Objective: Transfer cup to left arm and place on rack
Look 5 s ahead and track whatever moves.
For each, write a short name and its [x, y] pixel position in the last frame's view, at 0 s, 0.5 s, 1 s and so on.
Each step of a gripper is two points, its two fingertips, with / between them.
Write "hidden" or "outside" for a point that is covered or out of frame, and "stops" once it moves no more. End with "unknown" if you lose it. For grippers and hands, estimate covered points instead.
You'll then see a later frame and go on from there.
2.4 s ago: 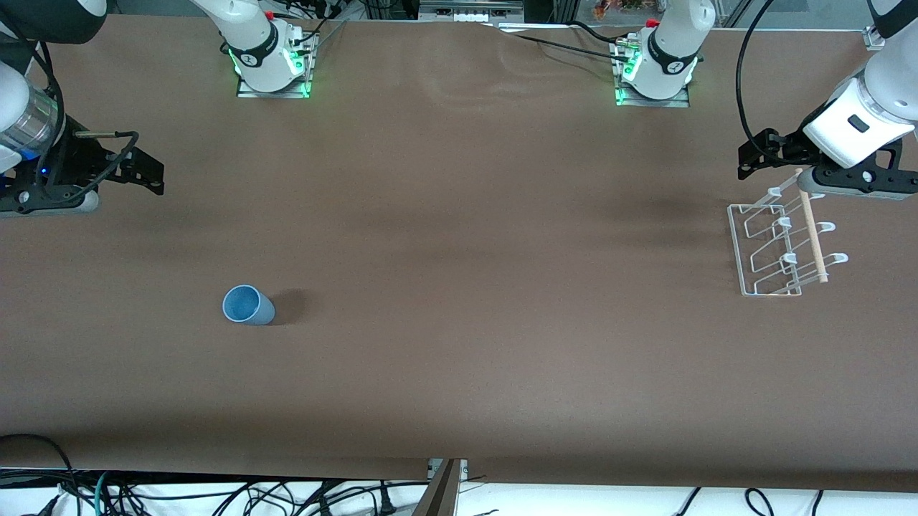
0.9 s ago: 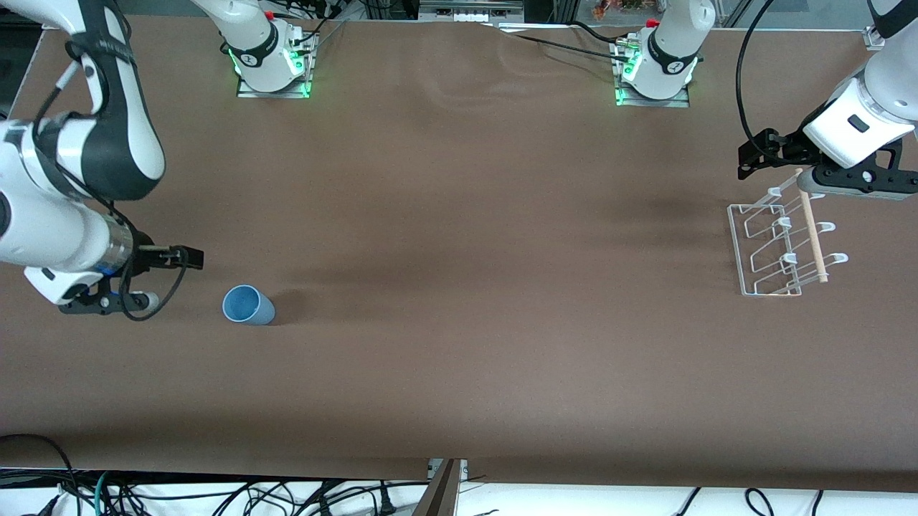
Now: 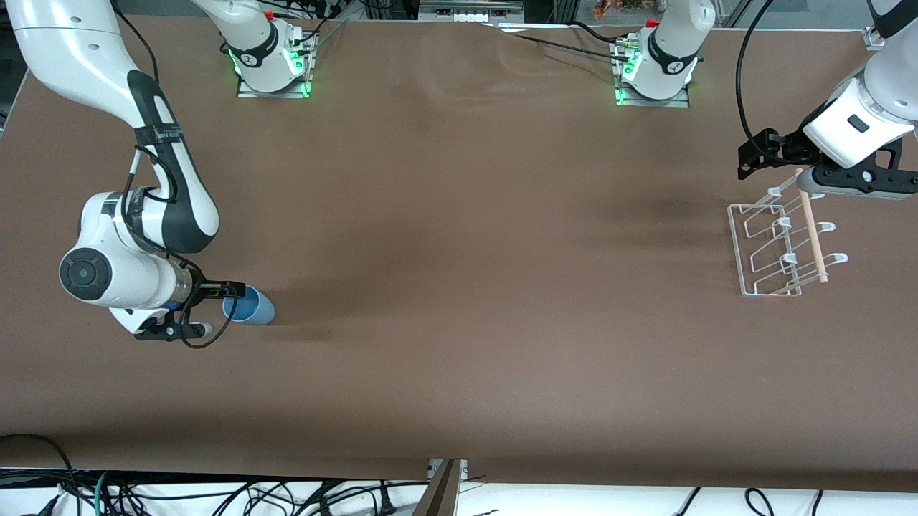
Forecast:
blue plastic cup: [248, 305] [248, 305] [254, 300] [269, 308] [340, 303] [411, 293] [481, 267] [533, 238] [557, 220] stops
robot's left gripper: [740, 174]/[796, 180] [740, 174]/[796, 180] [740, 174]/[796, 180] [740, 174]/[796, 180] [740, 174]/[796, 180] [697, 169]/[746, 180] [671, 179]/[710, 208] [628, 190]/[653, 237] [611, 197]/[620, 250] [577, 198]/[584, 250] [563, 206]/[569, 249]
robot's right gripper: [199, 294]/[239, 293] [208, 297]/[243, 297] [232, 298]/[237, 298] [250, 306]/[252, 306] [320, 305]/[322, 305] [386, 288]/[388, 289] [468, 265]/[470, 266] [519, 232]/[521, 232] [539, 212]/[541, 213] stops

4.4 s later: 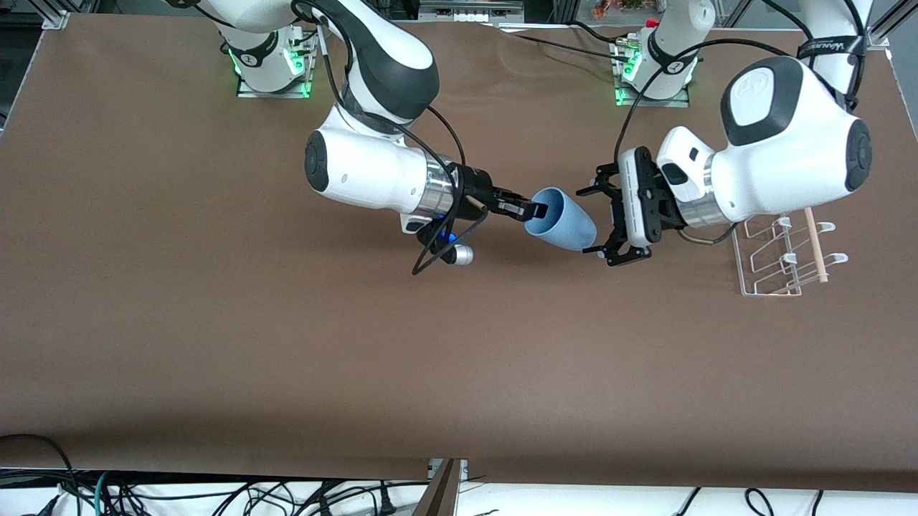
blue plastic cup: [561, 219] [559, 219] [557, 219] [582, 215] [618, 207] [684, 191] hidden [777, 156] [784, 160] [791, 163] [794, 168]
robot's left gripper: [580, 196]/[586, 248] [564, 204]/[571, 249] [564, 206]/[569, 246] [576, 202]/[581, 242] [625, 190]/[627, 229] [701, 168]/[707, 206] [753, 138]/[769, 173] [759, 139]/[786, 166] [784, 150]/[807, 175] [798, 154]/[821, 178] [789, 154]/[809, 179]
robot's right gripper: [542, 210]/[544, 211] [541, 211]/[543, 212] [538, 211]/[544, 214] [470, 219]/[497, 237] [349, 239]/[384, 251] [232, 255]/[272, 256] [147, 244]/[200, 243] [103, 220]/[161, 222] [86, 205]/[145, 208] stops

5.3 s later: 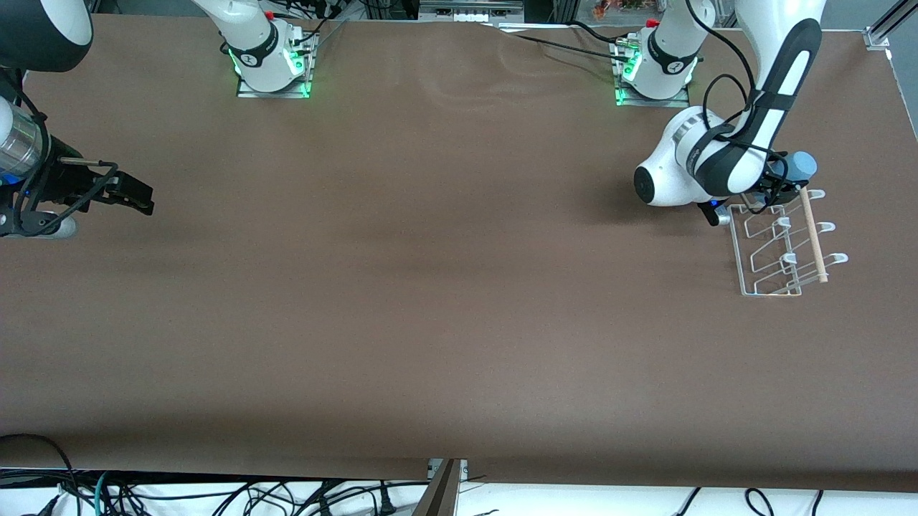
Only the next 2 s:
blue plastic cup: [790, 171] [776, 186] [757, 207] stops
robot's left gripper: [785, 157]/[804, 182] [781, 161]/[803, 192] [778, 162]/[811, 189] [741, 167]/[787, 179] [737, 189]/[789, 196]

